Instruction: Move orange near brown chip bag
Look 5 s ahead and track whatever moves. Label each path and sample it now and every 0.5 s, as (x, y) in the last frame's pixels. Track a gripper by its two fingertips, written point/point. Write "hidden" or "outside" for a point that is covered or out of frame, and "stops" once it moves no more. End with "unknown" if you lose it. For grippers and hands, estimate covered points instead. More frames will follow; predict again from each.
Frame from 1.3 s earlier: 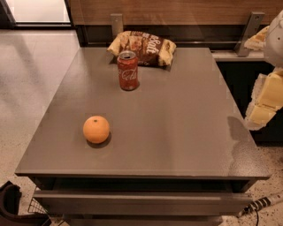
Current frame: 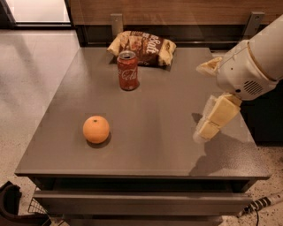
orange: (96, 129) (96, 129) (96, 129) (96, 129) (96, 129) (96, 129) (96, 129) (95, 130) (94, 132) (103, 123) (129, 102)
robot gripper: (197, 69)/(198, 139) (178, 74)/(172, 144) (161, 79)/(153, 149) (145, 83)/(137, 154) (131, 87)/(122, 156) (114, 93)/(105, 159) (96, 108)/(88, 154) (91, 114)/(86, 145) (88, 117)/(85, 143) (98, 109)/(94, 134) (125, 90)/(119, 111)

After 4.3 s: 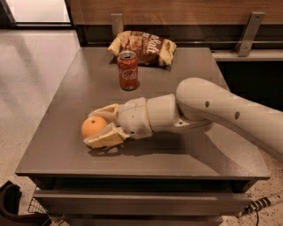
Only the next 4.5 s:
orange: (95, 130) (120, 109) (146, 92) (170, 76) (182, 67) (189, 61) (187, 59) (184, 60) (182, 61) (180, 62)
robot gripper: (89, 115)/(85, 141) (116, 96)/(111, 119) (142, 80)/(136, 100) (167, 67)/(160, 81) (179, 58)/(172, 70) (185, 53)/(178, 63) (183, 52)/(177, 61) (180, 53)/(174, 61) (178, 55)/(172, 63) (177, 56)/(170, 64)

